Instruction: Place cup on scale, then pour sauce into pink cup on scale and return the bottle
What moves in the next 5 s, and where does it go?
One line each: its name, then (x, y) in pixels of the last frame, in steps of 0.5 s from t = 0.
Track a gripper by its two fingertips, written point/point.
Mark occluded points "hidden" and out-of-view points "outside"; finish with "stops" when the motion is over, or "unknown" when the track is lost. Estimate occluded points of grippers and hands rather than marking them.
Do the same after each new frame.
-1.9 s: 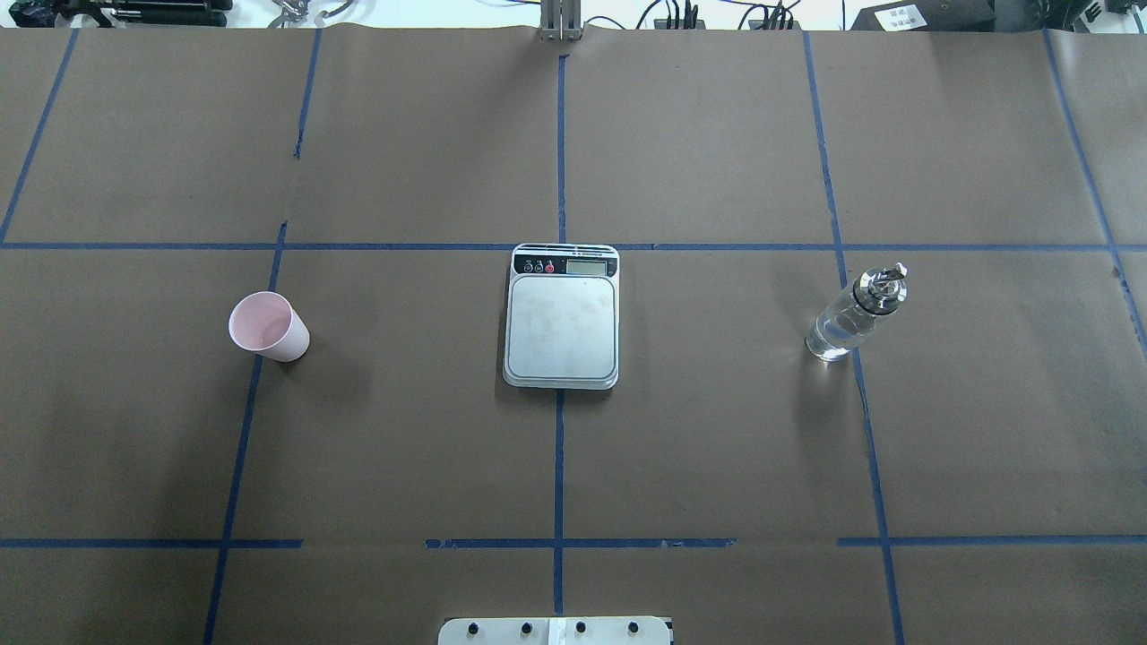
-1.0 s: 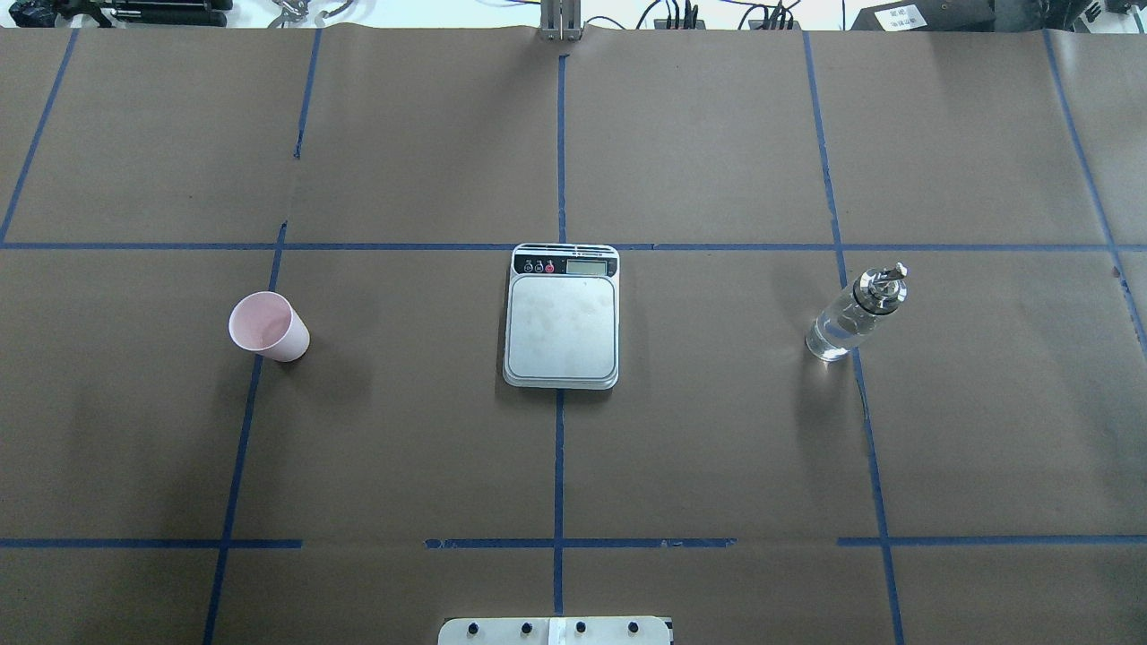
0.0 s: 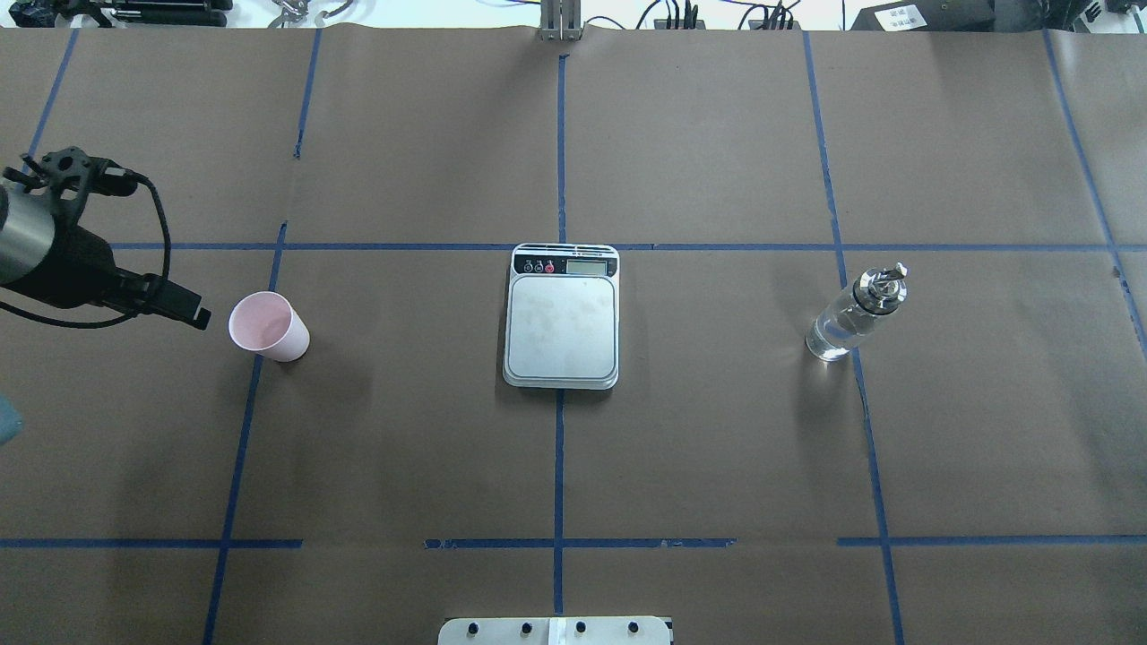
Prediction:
pink cup: (269, 326) (269, 326) (269, 326) (269, 326) (272, 324) (361, 319) (474, 312) (515, 309) (553, 306) (559, 305) (564, 303)
robot's left gripper: (135, 307)/(198, 319) (195, 294)/(259, 305) (208, 301)/(267, 312) (223, 312)/(264, 320) (245, 318)/(248, 319) (284, 301)/(286, 301) (442, 312)/(444, 312) (513, 303)/(516, 303) (525, 300)/(528, 300) (533, 296)/(536, 296) (527, 295)/(544, 295)

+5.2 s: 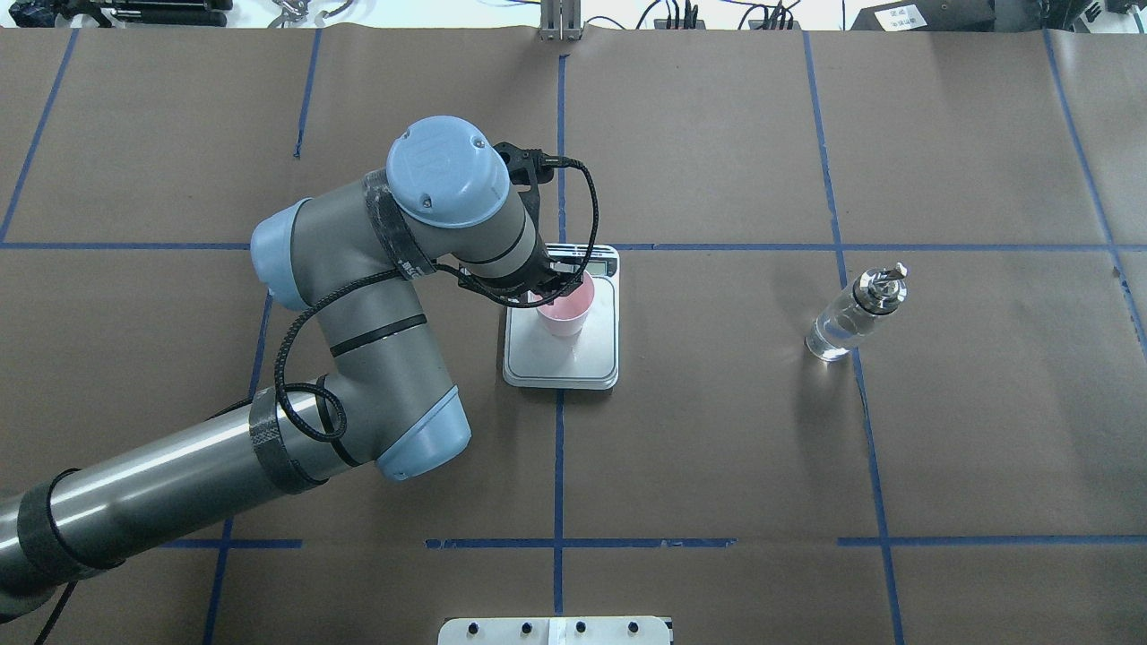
robot's left gripper: (526, 293)/(549, 293) (487, 266)/(531, 265) (460, 230)/(504, 227) (452, 219)/(496, 216) (430, 211)/(473, 207) (367, 194)/(410, 191) (288, 182)/(330, 186) (205, 171)/(248, 182) (193, 174)/(235, 185) stops
robot's right gripper: outside (1094, 268)/(1141, 253) (1007, 300)/(1053, 294) (975, 357)/(1017, 343) (878, 393)/(928, 371) (846, 397)/(902, 380) (849, 378)/(908, 368) (846, 367)/(909, 358) (840, 361)/(905, 353) (830, 358)/(894, 350) (822, 356)/(886, 348)

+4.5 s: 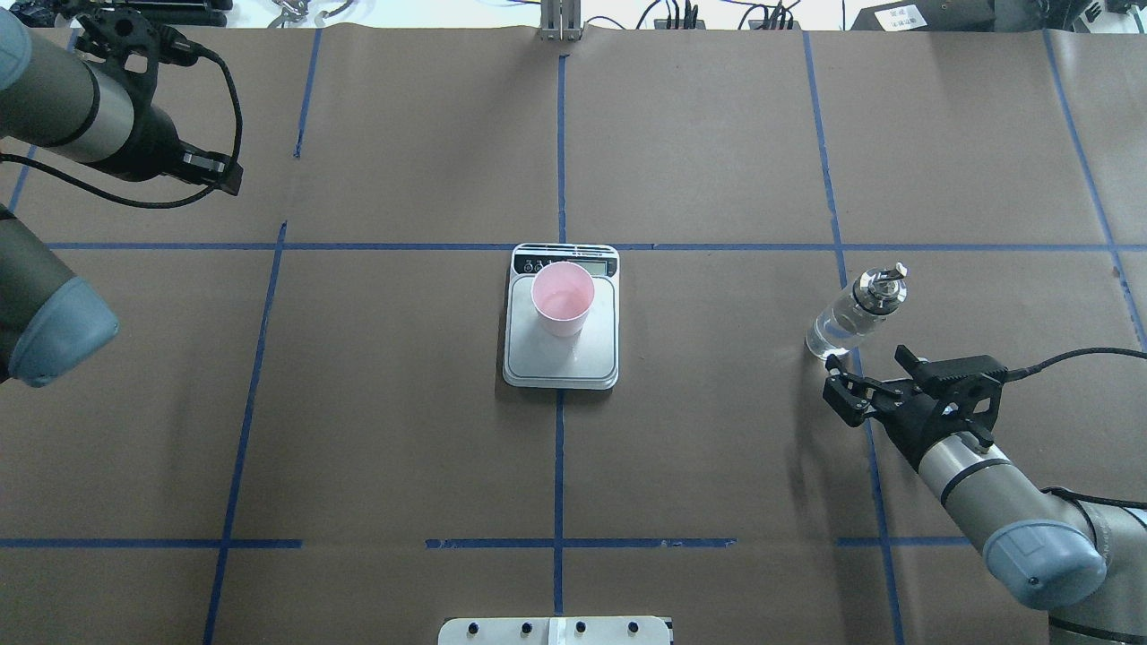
clear glass bottle with metal spout: (855, 315) (855, 315) (855, 315) (855, 315) (855, 315) (855, 315) (855, 311) (855, 308) (854, 303) (846, 285) (777, 274)
robot's right gripper: (830, 358)/(894, 350) (823, 356)/(887, 348) (814, 350)/(878, 342) (816, 341)/(881, 334) (820, 328)/(885, 322) (815, 320)/(881, 315) (809, 309)/(871, 305) (810, 304)/(863, 301) (816, 292)/(863, 286) (802, 274)/(852, 265) (751, 277)/(802, 262)

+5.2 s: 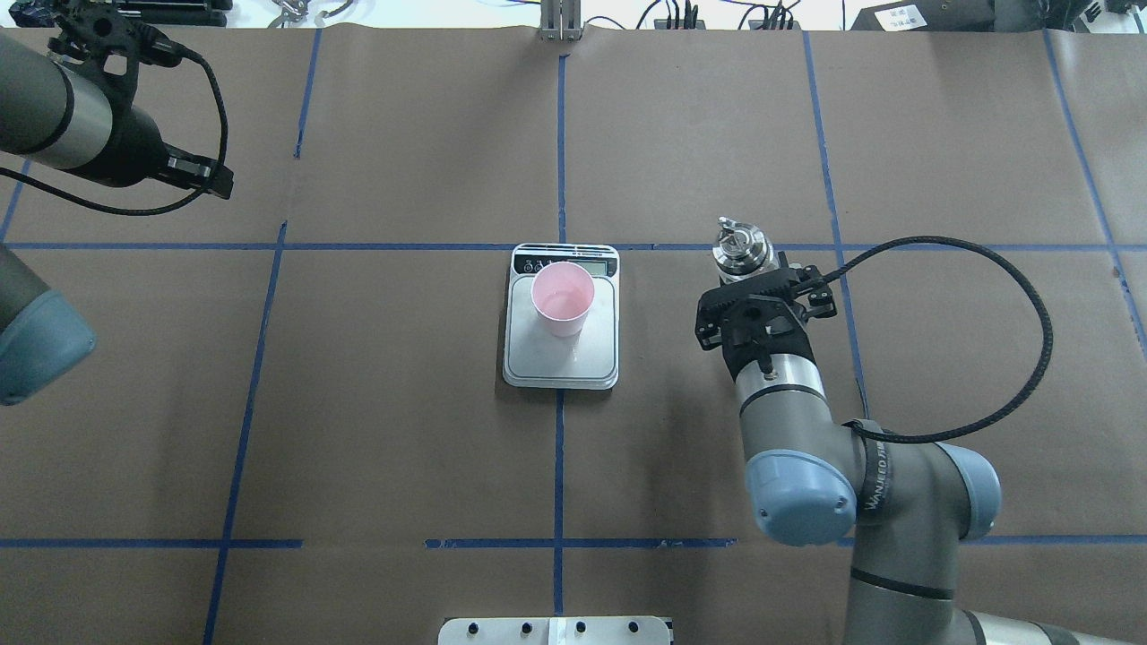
clear glass bottle with metal spout: (747, 271) (696, 271) (682, 279) (681, 277) (681, 270) (682, 266) (677, 259) (675, 254) stops
robot's right gripper: (727, 274)/(778, 258) (675, 277)/(725, 258) (662, 286)/(707, 260) (667, 282)/(707, 253) (670, 276)/(703, 243) (680, 270)/(706, 235) (677, 260)/(697, 224) (677, 252)/(692, 216) (679, 251)/(687, 214) stops

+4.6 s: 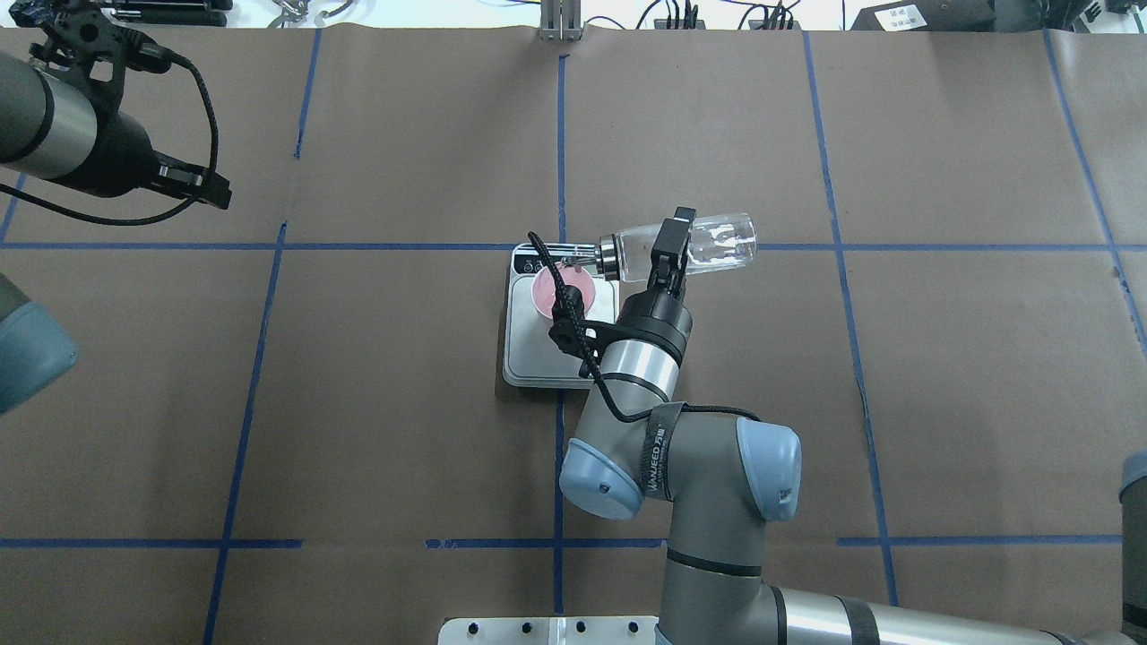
clear glass bottle with metal spout: (676, 247) (677, 246) (679, 245) (681, 244) (683, 250) (700, 270) (754, 286) (816, 297) (845, 302) (853, 301) (854, 296)
robot's right gripper: (683, 249)/(685, 212) (687, 250)/(689, 214) (692, 249)/(693, 213) (685, 243)/(696, 207) (671, 255)/(698, 222) (677, 272)/(716, 244) (726, 288)/(776, 267) (783, 299)/(834, 282) (802, 301)/(851, 289) (818, 312)/(866, 304) (822, 306)/(869, 299)

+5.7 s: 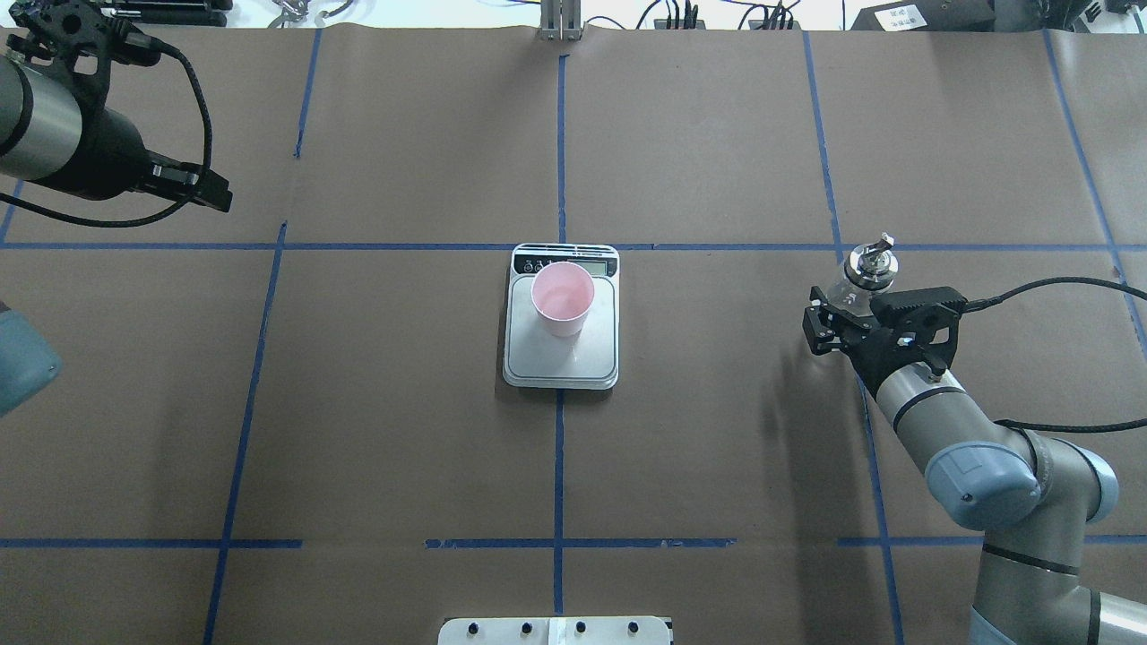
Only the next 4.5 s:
robot's right gripper: (813, 290)/(860, 285) (815, 289)/(861, 284) (818, 291)/(865, 285) (812, 295)/(877, 290) (818, 295)/(885, 290) (819, 295)/(886, 290) (830, 320)/(897, 313) (835, 345)/(903, 335) (878, 376)/(944, 363) (917, 391)/(980, 378)

